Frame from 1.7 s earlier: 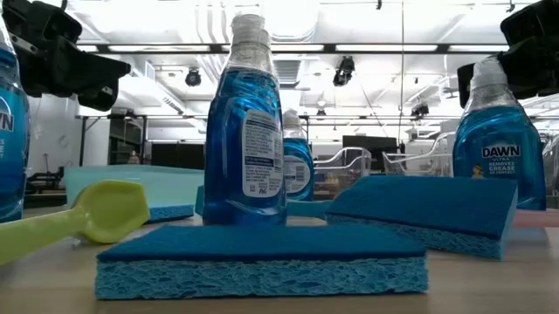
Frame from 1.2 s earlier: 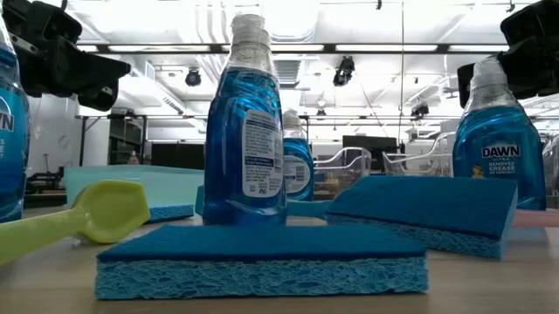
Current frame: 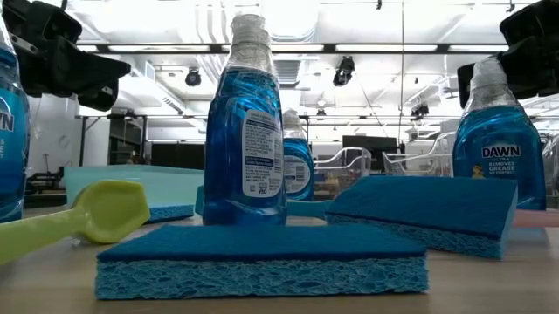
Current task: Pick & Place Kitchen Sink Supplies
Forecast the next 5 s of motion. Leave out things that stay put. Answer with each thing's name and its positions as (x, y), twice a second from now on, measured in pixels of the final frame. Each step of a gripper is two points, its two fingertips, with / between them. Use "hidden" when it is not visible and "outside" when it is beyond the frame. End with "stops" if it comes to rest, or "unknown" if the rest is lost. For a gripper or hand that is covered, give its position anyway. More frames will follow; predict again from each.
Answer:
robot's right gripper: (458, 74)/(458, 74) (452, 26)/(451, 26) (421, 9)/(415, 26) (423, 14)/(426, 41) outside/(464, 25) (476, 24)/(479, 44) (485, 52)/(489, 66) (486, 64)/(490, 76) (489, 81)/(493, 90) (484, 83)/(487, 89) (484, 83)/(486, 88)

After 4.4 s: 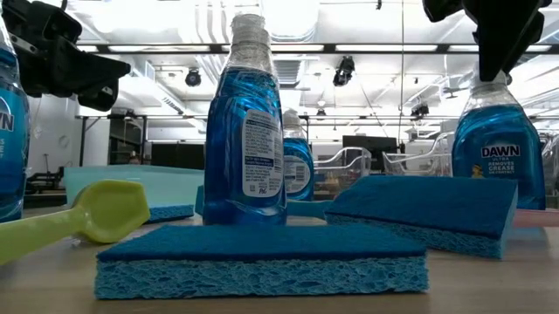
blue dish soap bottle: (496, 147) (494, 146) (483, 132) (448, 90) (415, 65) (424, 84) (446, 111) (457, 140) (461, 158) (457, 163) (456, 164)
robot's right gripper: (484, 82)/(488, 90) (484, 83)/(486, 88) (477, 67)/(478, 74) (445, 25)/(448, 33) (416, 6)/(423, 13) (427, 45)/(435, 47) (434, 72)/(443, 74) (446, 99)/(455, 101) (452, 125)/(462, 127) (450, 130)/(460, 132) (448, 133)/(460, 135)

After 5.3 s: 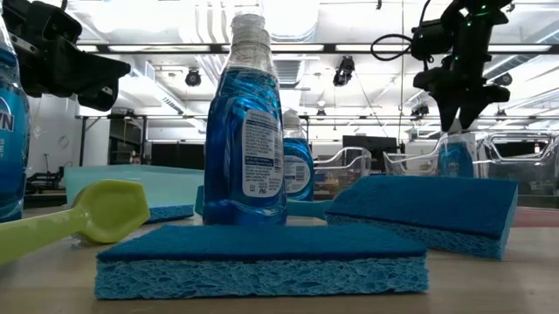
blue dish soap bottle: (292, 165) (292, 165) (292, 165) (292, 165) (292, 165) (292, 165) (292, 165) (292, 165) (292, 165) (295, 160) (305, 135)
robot's right gripper: (446, 132)/(459, 135) (427, 110)/(443, 114) (408, 88)/(421, 96) (369, 53)/(376, 67) (322, 65)/(326, 77) (291, 82)/(292, 89) (283, 99)/(284, 105) (284, 119)/(285, 124) (286, 122)/(287, 125) (289, 121)/(291, 124) (298, 86)/(301, 92)

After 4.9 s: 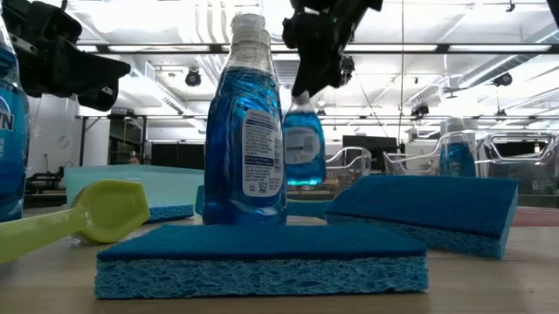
blue dish soap bottle: (302, 142) (314, 107) (355, 87) (392, 101) (424, 123) (425, 139) (422, 152) (418, 161) stops
robot's right gripper: (295, 94)/(298, 100) (305, 57)/(310, 64) (352, 46)/(360, 50) (393, 53)/(403, 57) (415, 86)/(426, 87) (406, 105)/(418, 105) (406, 120)/(418, 120) (408, 129)/(420, 128) stops

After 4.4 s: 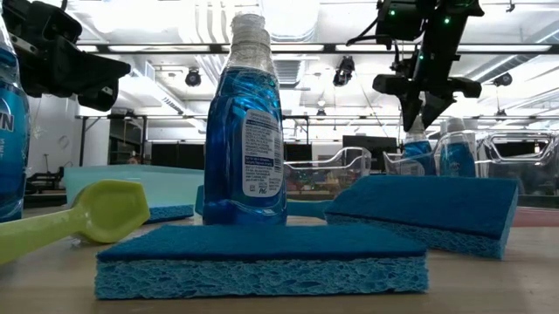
robot's right gripper: (407, 131)/(419, 131) (404, 131)/(421, 130) (394, 118)/(412, 119) (379, 96)/(395, 99) (347, 59)/(360, 66) outside/(320, 12) outside/(301, 3) outside/(254, 9) outside/(246, 5) outside/(245, 6) outside/(239, 5)

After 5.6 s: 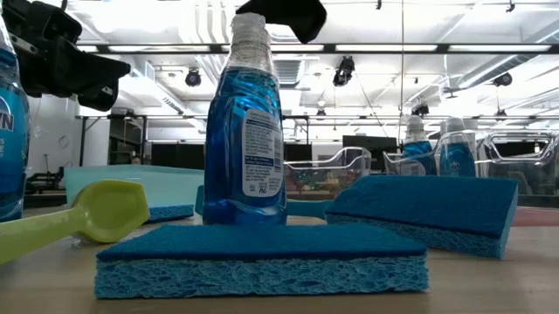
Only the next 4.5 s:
blue dish soap bottle: (246, 135) (246, 135) (246, 135) (246, 135) (246, 135) (246, 135) (250, 122) (257, 101) (291, 79) (326, 57)
robot's right gripper: outside/(240, 16) outside/(233, 32) (242, 8)/(239, 52) (245, 28)/(244, 64) (241, 25)/(240, 56) (241, 33)/(241, 52) (230, 9)/(230, 29) (250, 6)/(252, 26) outside outside

